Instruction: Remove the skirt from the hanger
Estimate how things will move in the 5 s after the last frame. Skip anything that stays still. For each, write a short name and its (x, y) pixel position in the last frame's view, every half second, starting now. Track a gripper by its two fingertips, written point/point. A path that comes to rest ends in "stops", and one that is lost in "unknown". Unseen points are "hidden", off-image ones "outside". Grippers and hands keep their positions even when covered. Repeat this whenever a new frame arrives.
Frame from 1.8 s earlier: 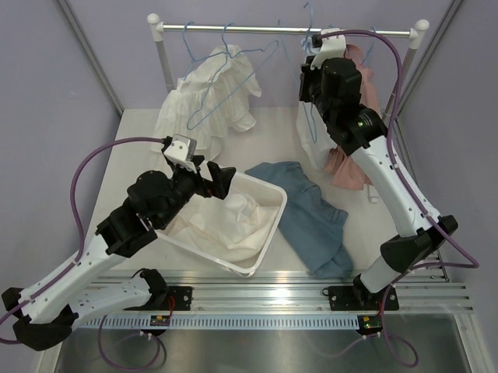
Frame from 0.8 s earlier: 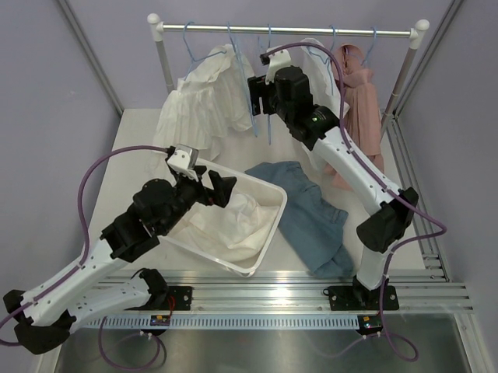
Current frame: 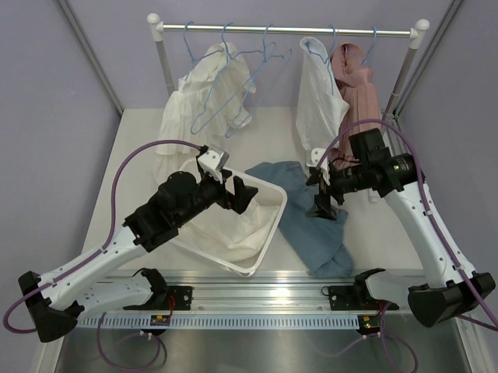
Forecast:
blue denim skirt: (308, 218) (308, 218) (308, 218) (308, 218) (315, 201) (290, 184) (272, 180) (254, 180) (233, 187) (211, 199) (205, 206)
blue wire hanger: (260, 82) (265, 81) (266, 84) (268, 84) (270, 84) (269, 84) (266, 84) (267, 83) (267, 83) (270, 84) (273, 84)
robot's left gripper: (233, 174)/(257, 189) (232, 174)/(256, 189) (228, 175)/(253, 190) (225, 176)/(251, 191) (227, 175)/(252, 193) (243, 146)/(265, 173) (258, 130)/(280, 158) (258, 139)/(259, 140) (203, 152)/(204, 153) (164, 159)/(165, 159) (218, 180)/(219, 180)
robot's right gripper: (306, 214)/(306, 185) (309, 227)/(319, 207) (309, 218)/(318, 208) (315, 210)/(315, 210) (319, 174)/(319, 174) (291, 119)/(291, 119) (262, 125)/(262, 125) (252, 122)/(251, 119) (275, 126)/(281, 95) (289, 133)/(300, 106) (296, 140)/(309, 117)

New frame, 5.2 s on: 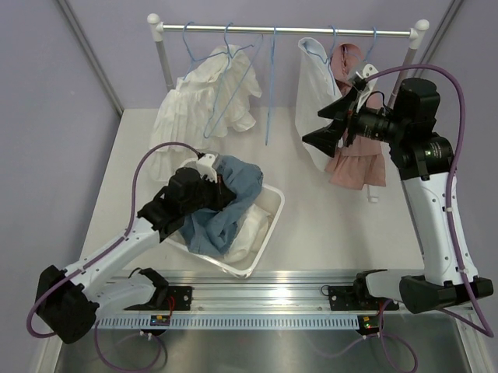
plain white skirt: (320, 107) (320, 107) (320, 107) (321, 106) (322, 102) (328, 123) (339, 172) (337, 192) (330, 198) (317, 202) (310, 200)
blue wire hanger: (327, 76) (327, 76) (327, 76) (327, 74) (328, 69) (332, 92) (336, 149) (334, 175) (328, 185) (319, 194) (313, 196)
robot's left gripper: (234, 195)/(235, 195) (217, 204)/(238, 208) (197, 168)/(223, 177) (202, 161)/(228, 172) (220, 150)/(244, 156) (236, 137)/(259, 143) (267, 133)/(293, 140) (280, 150)/(299, 156) (272, 158)/(272, 158) (248, 162)/(248, 162) (252, 163)/(252, 164)
robot's right gripper: (304, 136)/(318, 113) (328, 66)/(353, 59) (324, 72)/(336, 71) (327, 72)/(328, 72) (331, 60)/(331, 60) (330, 81)/(330, 81) (343, 149)/(343, 149) (339, 169)/(339, 169) (337, 179)/(337, 179) (337, 201)/(337, 201) (330, 203)/(330, 203)

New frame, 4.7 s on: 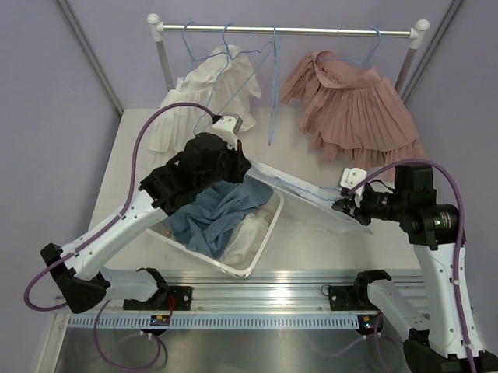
plain white skirt: (310, 200) (309, 200) (291, 195) (304, 201) (300, 223) (297, 234) stops
blue wire hanger: (314, 197) (312, 195) (295, 194) (310, 170) (316, 131) (334, 130) (328, 110) (316, 80) (316, 83) (311, 84) (305, 84)
robot's left gripper: (248, 163)/(248, 163) (250, 164)/(250, 164) (223, 161)/(223, 161) (244, 166)/(244, 166) (286, 176)/(288, 177) (267, 157)/(286, 173) (235, 154)/(259, 172) (220, 162)/(246, 178) (221, 164)/(246, 178) (234, 166)/(257, 182) (290, 187)/(301, 215)
robot's right gripper: (333, 205)/(333, 205) (330, 203)/(330, 203) (328, 206)/(328, 206) (326, 180)/(326, 180) (326, 140)/(326, 140) (344, 141)/(344, 141) (335, 117)/(335, 117) (318, 63)/(318, 63) (306, 66)/(306, 66) (294, 88)/(321, 77) (315, 170)/(329, 146)

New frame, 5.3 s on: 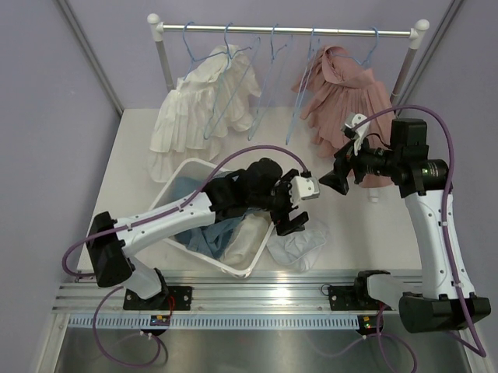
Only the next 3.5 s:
plain white skirt: (297, 236) (297, 239) (274, 216) (225, 182) (212, 200) (228, 219) (221, 220) (219, 220)
robot's left gripper: (298, 200)/(304, 229) (293, 219)/(293, 220) (282, 164)/(282, 165) (175, 118)/(176, 118) (202, 153)/(203, 153) (231, 217)/(231, 217) (210, 205)/(234, 209) (193, 177)/(219, 185)
robot's right gripper: (320, 180)/(334, 156) (320, 183)/(333, 160) (326, 179)/(343, 155) (326, 177)/(344, 153) (325, 177)/(342, 155) (326, 189)/(343, 168) (328, 184)/(347, 164) (346, 152)/(375, 147)

